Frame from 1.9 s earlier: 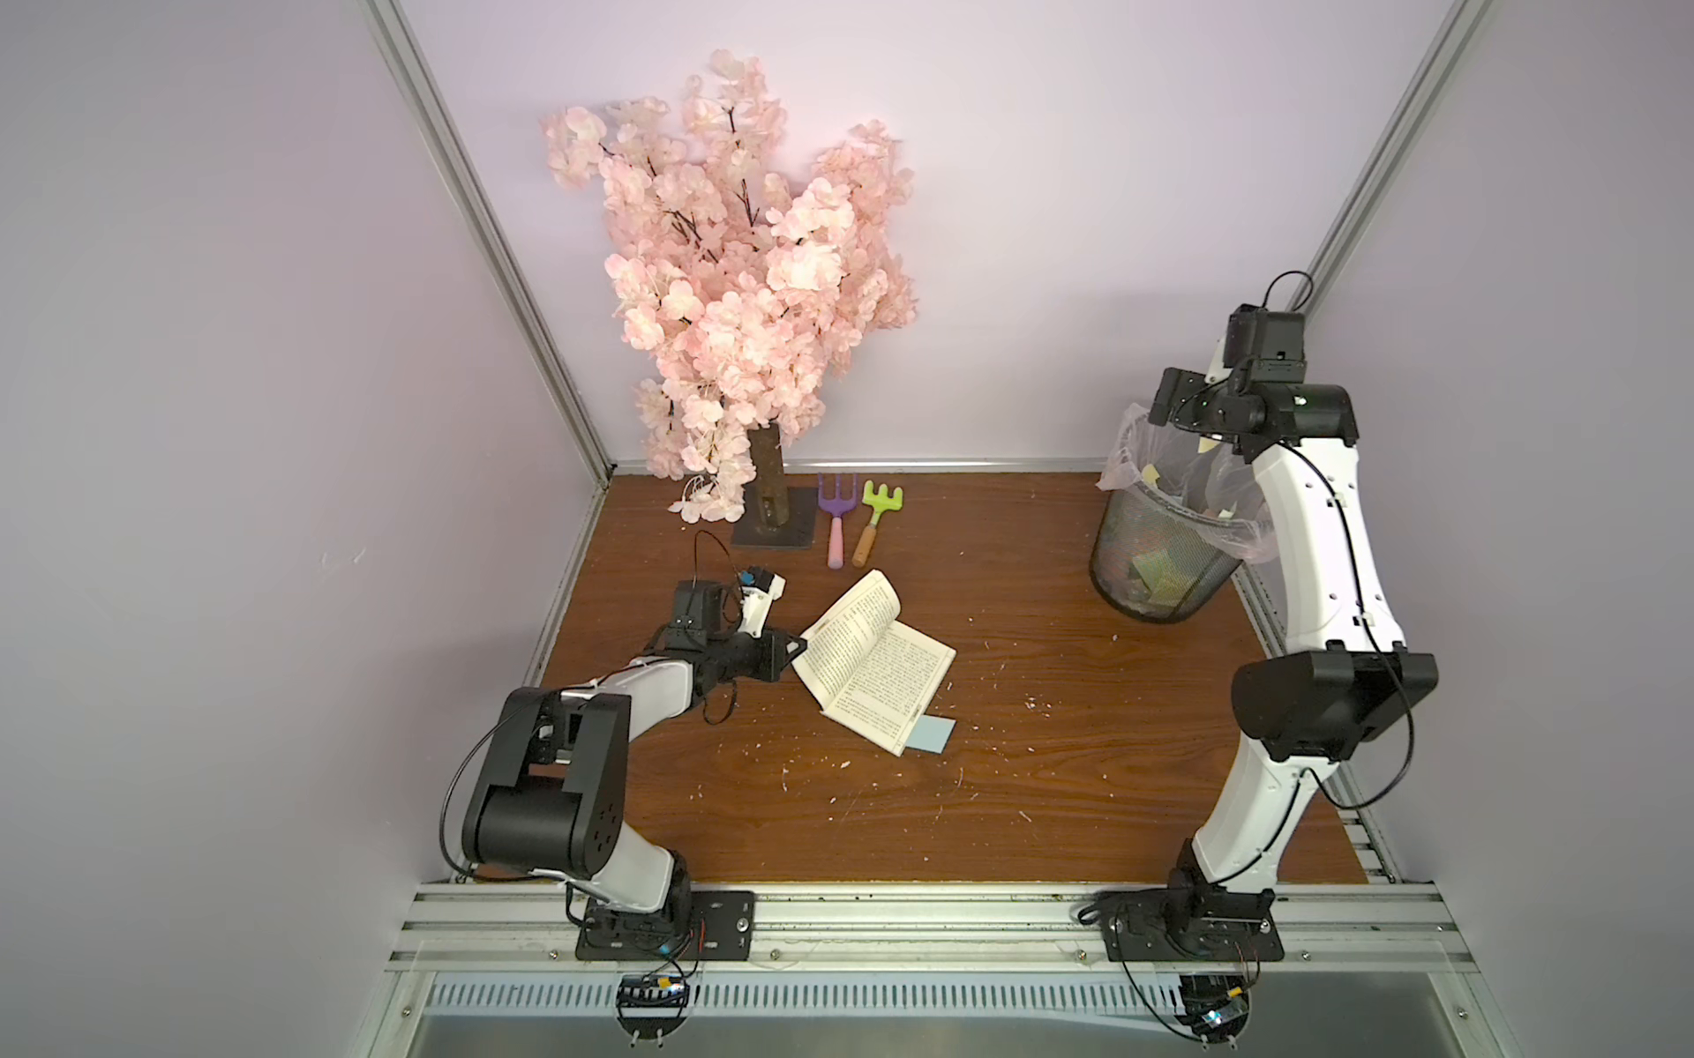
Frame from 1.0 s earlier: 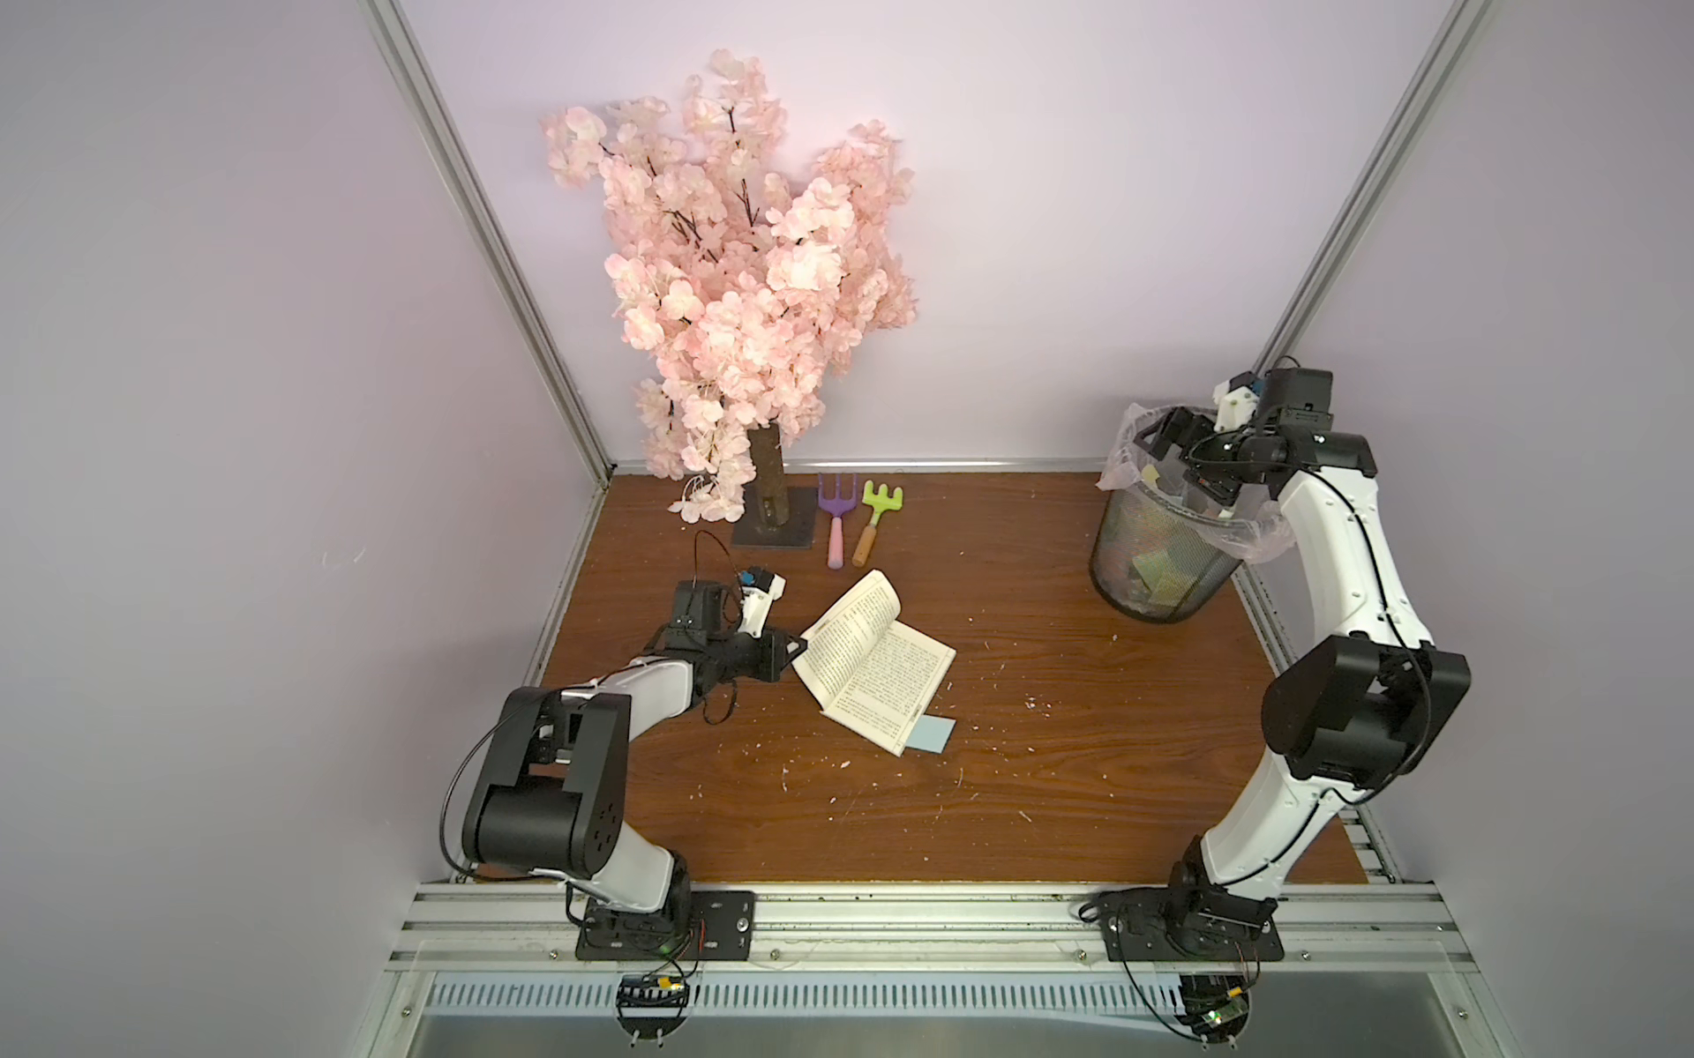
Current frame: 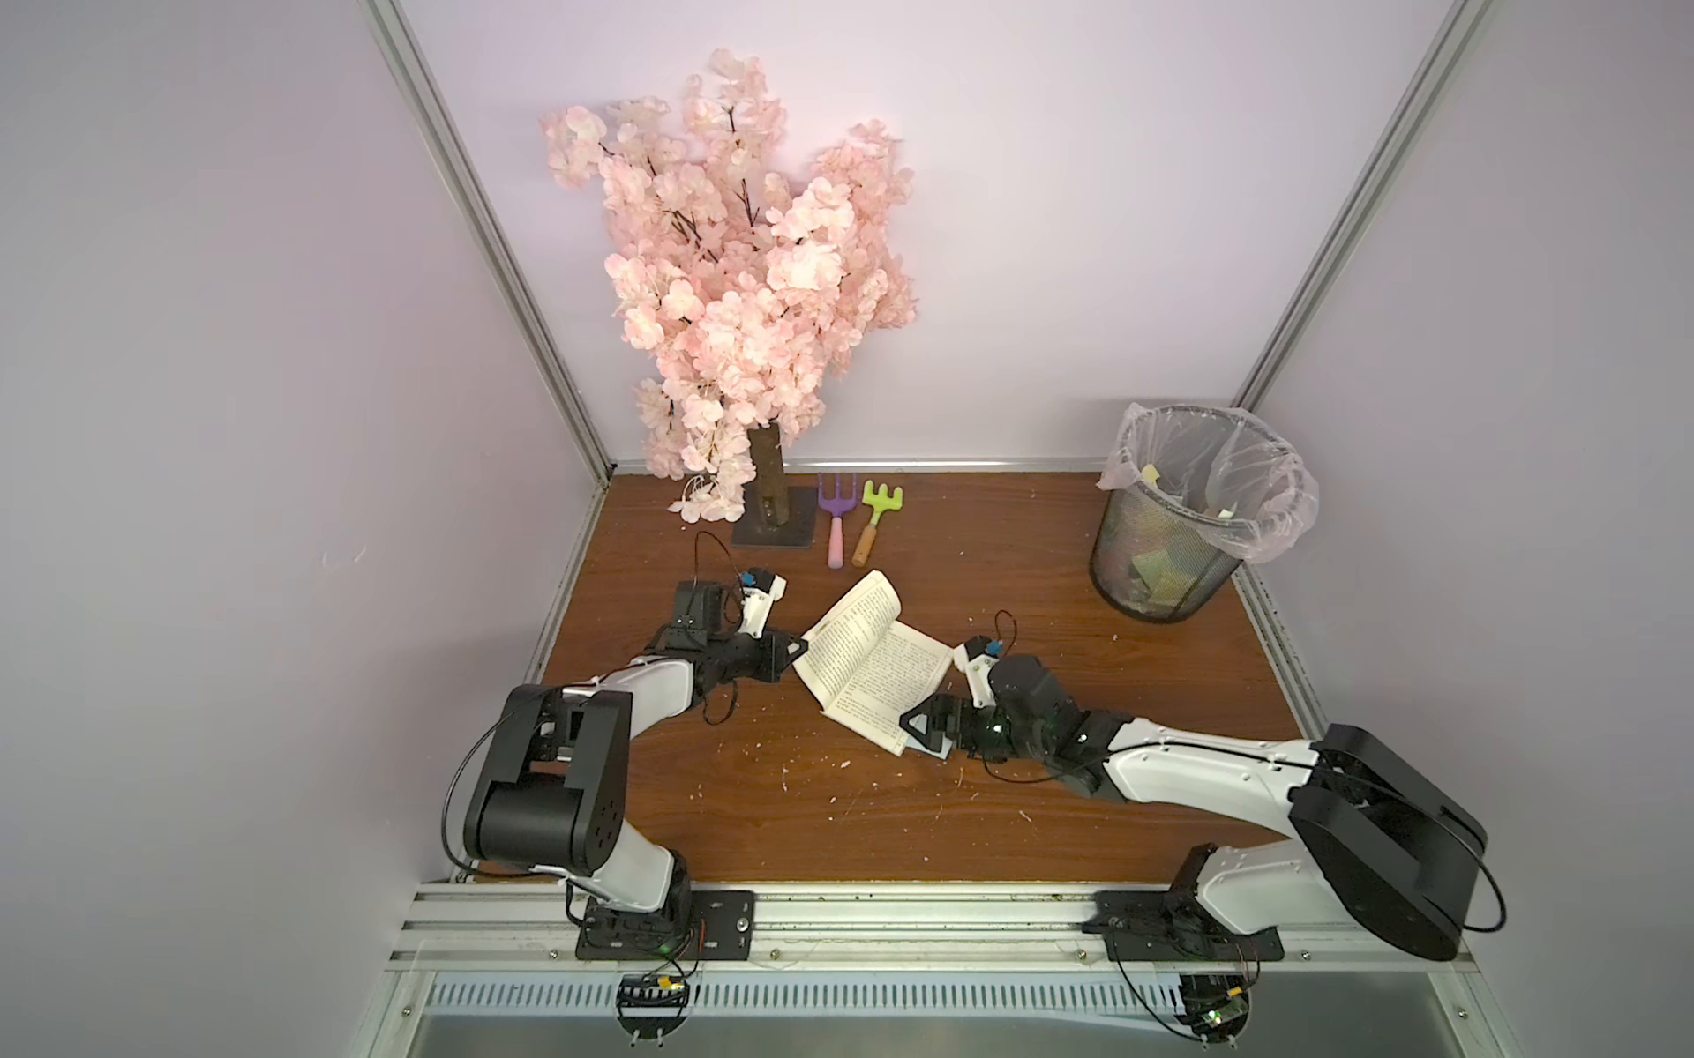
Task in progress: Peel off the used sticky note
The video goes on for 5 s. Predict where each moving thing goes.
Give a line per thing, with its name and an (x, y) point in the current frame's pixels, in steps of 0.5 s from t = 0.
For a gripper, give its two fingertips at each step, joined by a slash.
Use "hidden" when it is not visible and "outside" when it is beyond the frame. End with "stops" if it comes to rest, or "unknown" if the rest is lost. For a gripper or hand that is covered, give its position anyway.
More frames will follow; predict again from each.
right gripper: (897, 719)/(932, 751) (881, 706)/(910, 738) (871, 700)/(897, 732) stops

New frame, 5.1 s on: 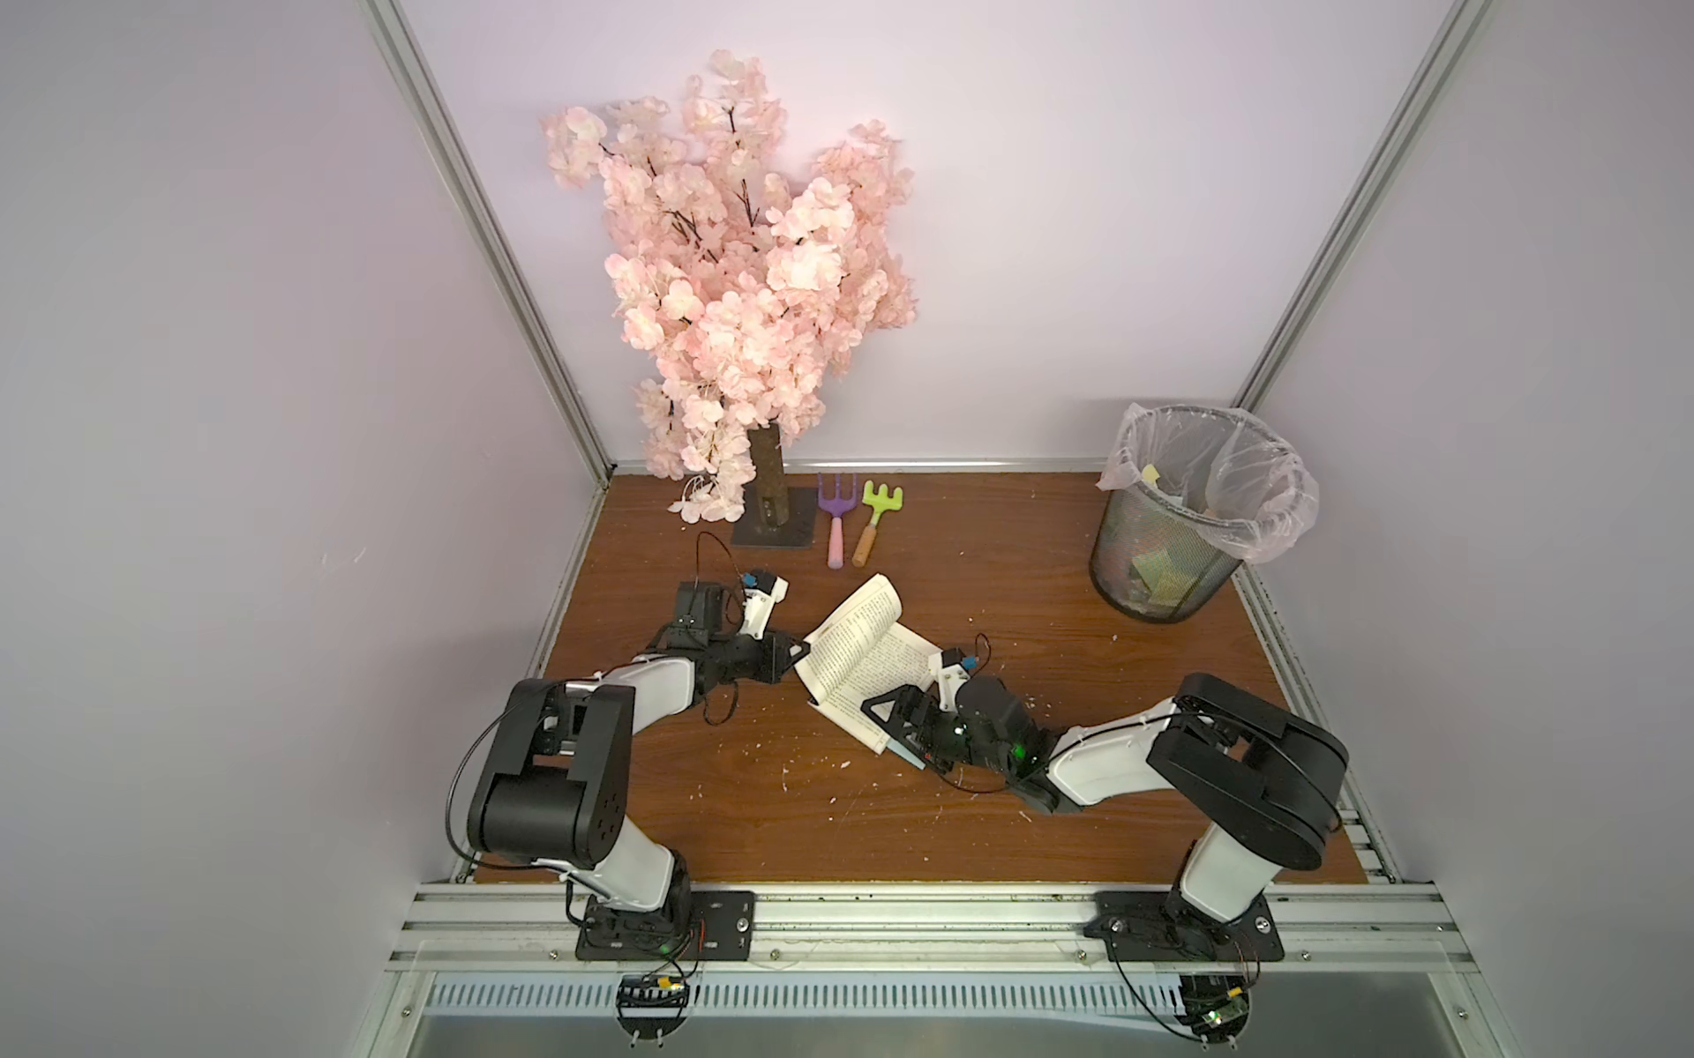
left gripper: (813, 643)/(810, 651) (813, 643)/(810, 651) (813, 644)/(810, 651) (830, 649)/(827, 656) (859, 669)/(856, 676) (883, 693)/(880, 702) (902, 703)/(896, 714) (912, 710)/(904, 720) (912, 707)/(904, 718) (895, 725)/(887, 735) (894, 717)/(887, 727)
right gripper: (860, 704)/(892, 735) (850, 688)/(881, 719) (856, 660)/(888, 690) (875, 628)/(900, 663) (894, 616)/(910, 653) (901, 620)/(914, 654) stops

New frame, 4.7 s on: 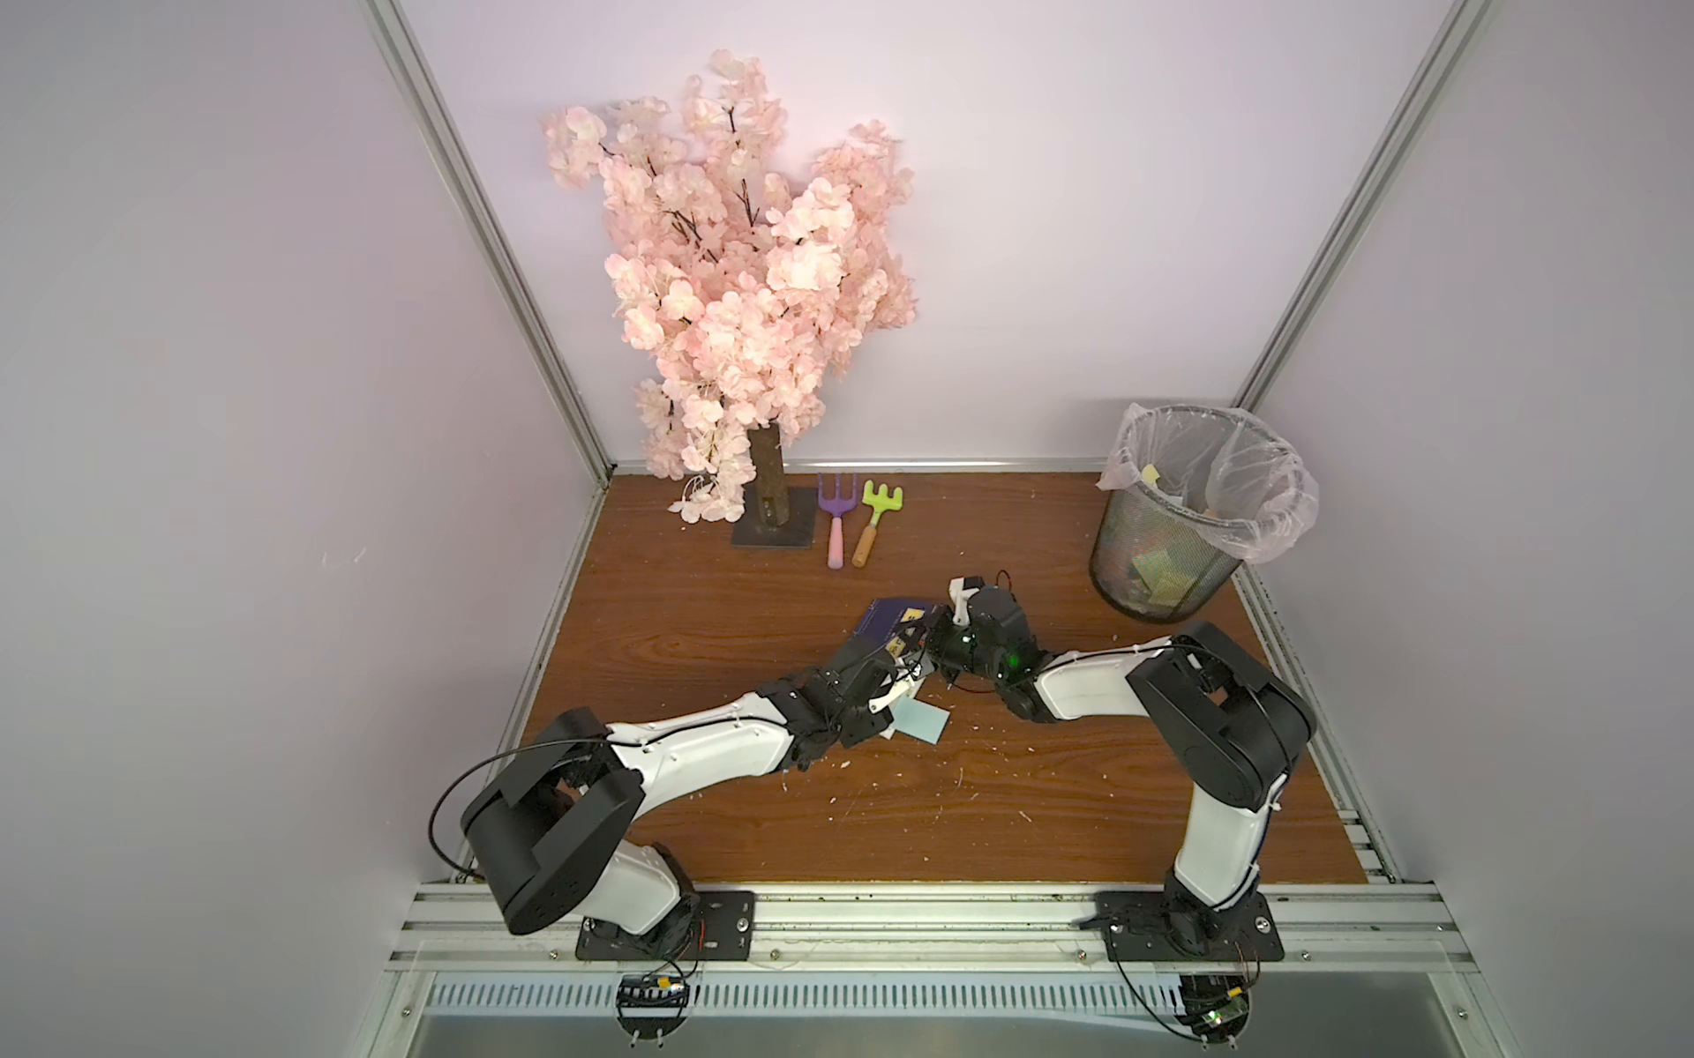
light blue sticky note: (918, 719) (918, 721) (918, 714) (916, 714) (911, 714) (906, 714) (915, 706) (954, 689) (1004, 643) (1073, 558) (1174, 488)
left gripper: (895, 717)/(887, 727) (893, 717)/(887, 727) (868, 664)/(863, 674) (850, 645)/(847, 653) (839, 644)/(836, 652) (827, 643)/(825, 651) (822, 637)/(819, 645) (823, 635)/(820, 643) (829, 628)/(825, 643) (804, 627)/(796, 645) (814, 646)/(805, 661)
right gripper: (908, 624)/(918, 653) (908, 624)/(918, 653) (903, 606)/(929, 635) (895, 664)/(913, 685) (895, 686)/(908, 702) (895, 709)/(903, 720) (911, 706)/(915, 712) (950, 689)/(952, 696) (996, 643)/(999, 649) (1065, 560)/(1068, 568) (1165, 491)/(1167, 499)

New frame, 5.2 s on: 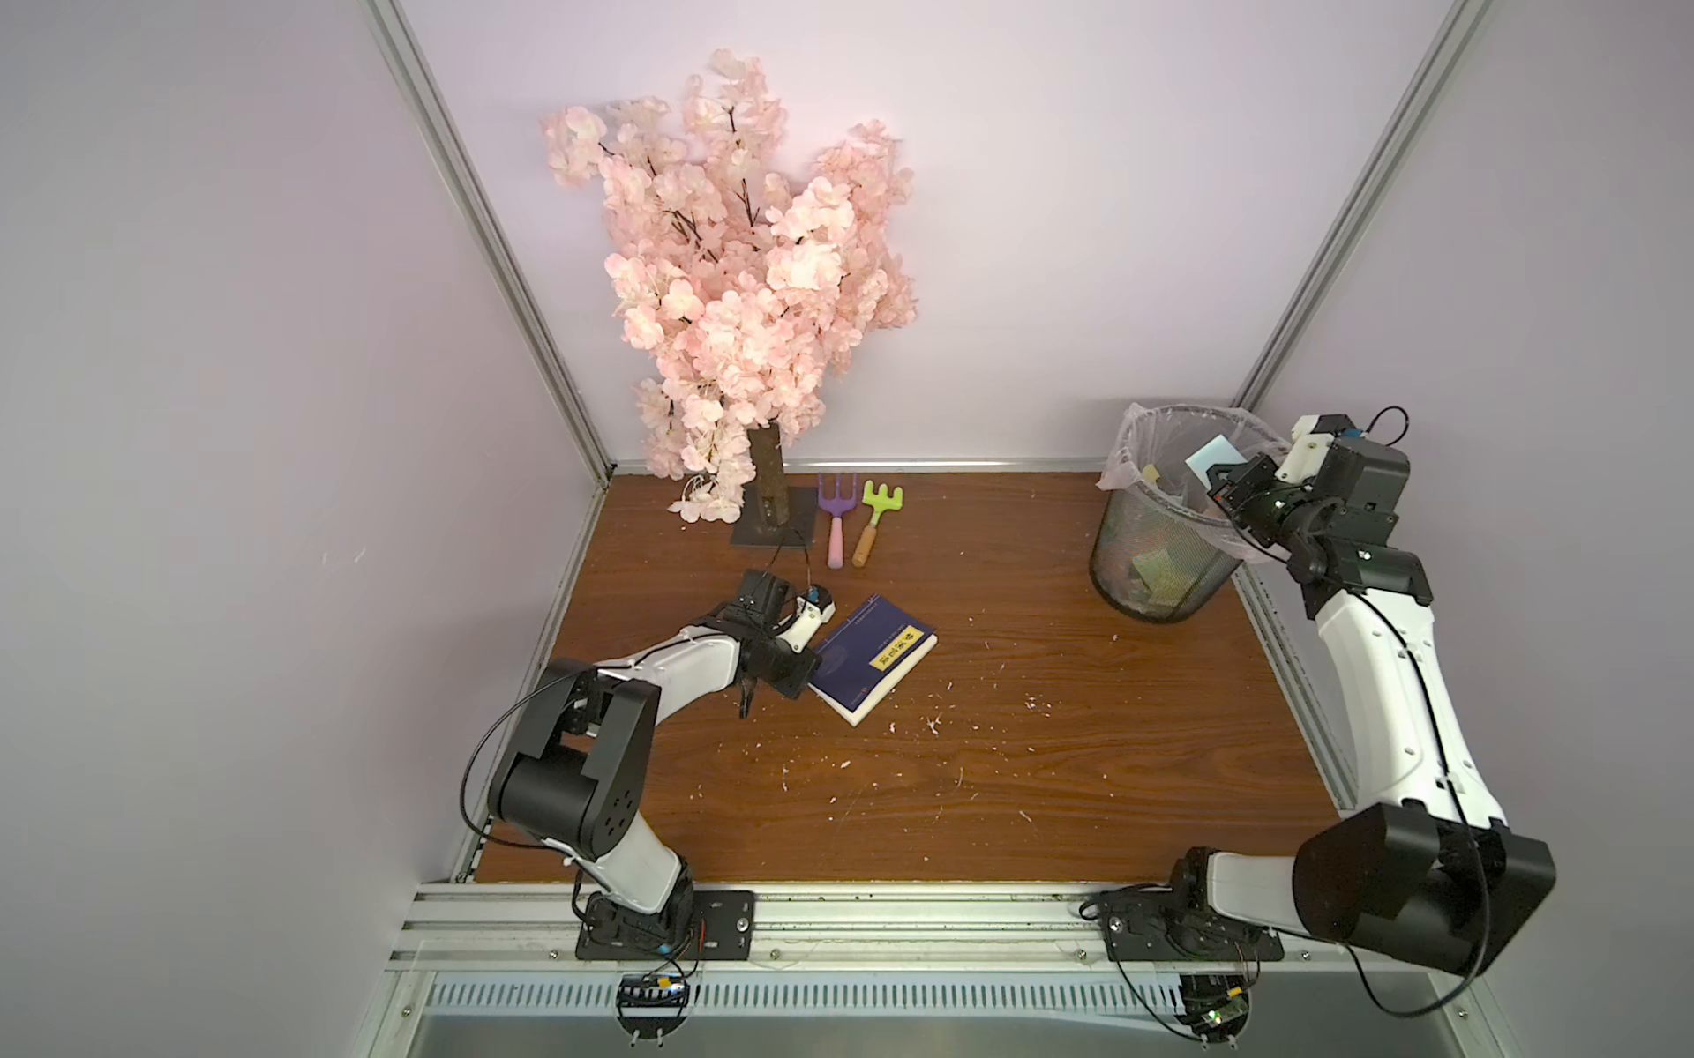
left gripper: (823, 656)/(813, 669) (852, 709)/(844, 725) (855, 651)/(873, 667) (828, 615)/(856, 629) (820, 601)/(852, 614) (815, 611)/(844, 624) (813, 610)/(842, 623) (782, 595)/(804, 600) (763, 631)/(782, 625) (760, 638)/(770, 626) (745, 627)/(751, 609)
right gripper: (1207, 466)/(1210, 473) (1210, 460)/(1210, 471) (1196, 439)/(1212, 471) (1202, 437)/(1214, 473) (1189, 435)/(1206, 467) (1130, 451)/(1128, 488) (1118, 437)/(1138, 470) (1095, 478)/(1105, 530) (1071, 616)/(1077, 671) stops

